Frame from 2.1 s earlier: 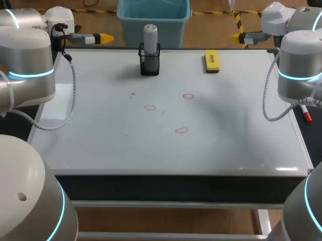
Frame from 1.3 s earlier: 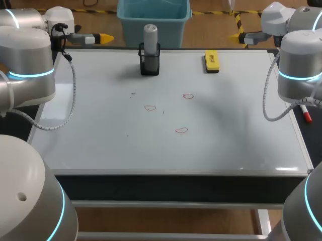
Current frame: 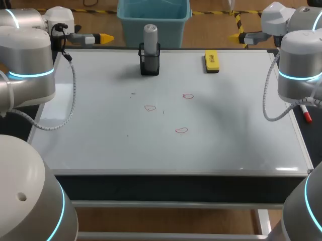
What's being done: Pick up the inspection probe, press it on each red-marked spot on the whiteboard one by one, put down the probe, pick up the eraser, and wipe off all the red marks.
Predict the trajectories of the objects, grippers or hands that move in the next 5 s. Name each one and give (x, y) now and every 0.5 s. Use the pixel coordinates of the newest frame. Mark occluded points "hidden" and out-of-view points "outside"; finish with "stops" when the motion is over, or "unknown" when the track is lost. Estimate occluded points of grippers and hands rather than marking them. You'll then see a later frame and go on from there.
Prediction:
robot's left gripper: (95, 32) (95, 32) (95, 32) (102, 32) (113, 31) (126, 33) (135, 35) (145, 35) (154, 36) (158, 37) (159, 39)

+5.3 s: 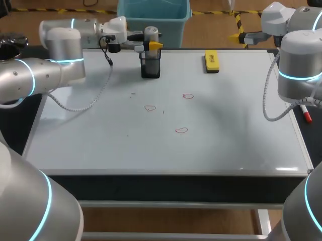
gray inspection probe: (151, 50) (151, 41) (150, 33) (145, 18) (121, 17) (104, 33) (96, 44) (94, 47) stops
robot's left gripper: (158, 39) (156, 34) (156, 18) (150, 3) (125, 4) (105, 19) (101, 32) stops
robot's right gripper: (244, 27) (244, 27) (244, 27) (244, 27) (244, 27) (244, 27) (244, 27) (244, 27) (247, 29) (254, 27) (239, 34)

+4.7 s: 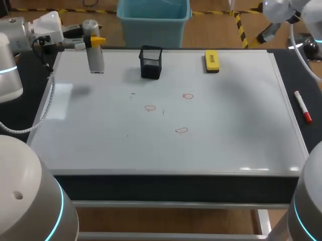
yellow whiteboard eraser: (212, 61) (212, 61) (212, 61) (212, 61) (212, 61) (212, 61) (212, 61) (212, 61) (213, 61) (217, 59) (231, 55)
robot's right gripper: (250, 29) (231, 39) (221, 39) (219, 44) (214, 55) (213, 60) (212, 63) (212, 62) (213, 62) (215, 59) (231, 56)

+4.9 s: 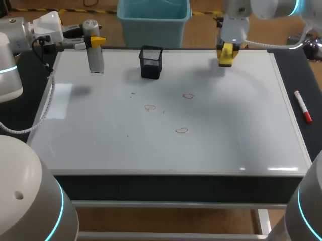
gray inspection probe: (94, 47) (94, 47) (94, 47) (94, 47) (94, 47) (94, 47) (112, 57) (125, 67) (136, 77) (146, 85) (147, 85)
yellow whiteboard eraser: (227, 55) (249, 58) (262, 65) (269, 69) stops
robot's left gripper: (99, 32) (99, 32) (99, 32) (99, 32) (99, 32) (99, 32) (116, 41) (142, 54) (152, 66) (153, 73) (154, 74)
robot's right gripper: (227, 56) (248, 59) (262, 67) (269, 70) stops

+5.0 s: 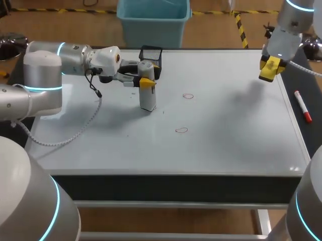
gray inspection probe: (147, 85) (148, 86) (148, 87) (148, 87) (144, 78) (112, 60) (94, 53) (86, 54) (78, 55) (74, 55) (74, 55)
yellow whiteboard eraser: (270, 69) (270, 69) (270, 69) (270, 69) (270, 69) (270, 69) (263, 70) (251, 71) (238, 73) (206, 81) (163, 90)
robot's left gripper: (154, 74) (155, 75) (155, 76) (155, 76) (150, 65) (119, 42) (87, 39) (79, 41) stops
robot's right gripper: (270, 70) (270, 70) (270, 70) (270, 70) (270, 70) (270, 70) (270, 70) (270, 70) (255, 69) (208, 82) (165, 91)

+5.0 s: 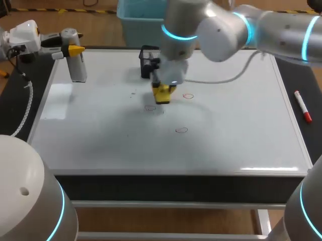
gray inspection probe: (74, 55) (74, 55) (74, 55) (74, 55) (74, 55) (74, 55) (74, 55) (74, 55) (74, 55) (78, 56) (94, 60)
yellow whiteboard eraser: (163, 90) (140, 101) (144, 102) (149, 103) (161, 99) (184, 87) (207, 75) (238, 68) (265, 74) (271, 75) (271, 75)
robot's left gripper: (79, 41) (79, 41) (79, 41) (79, 41) (79, 41) (79, 41) (79, 41) (79, 41) (79, 41) (79, 41) (90, 45)
robot's right gripper: (165, 91) (141, 102) (141, 104) (146, 106) (158, 105) (168, 98) (197, 76) (239, 68) (267, 75) (272, 76) (272, 76)

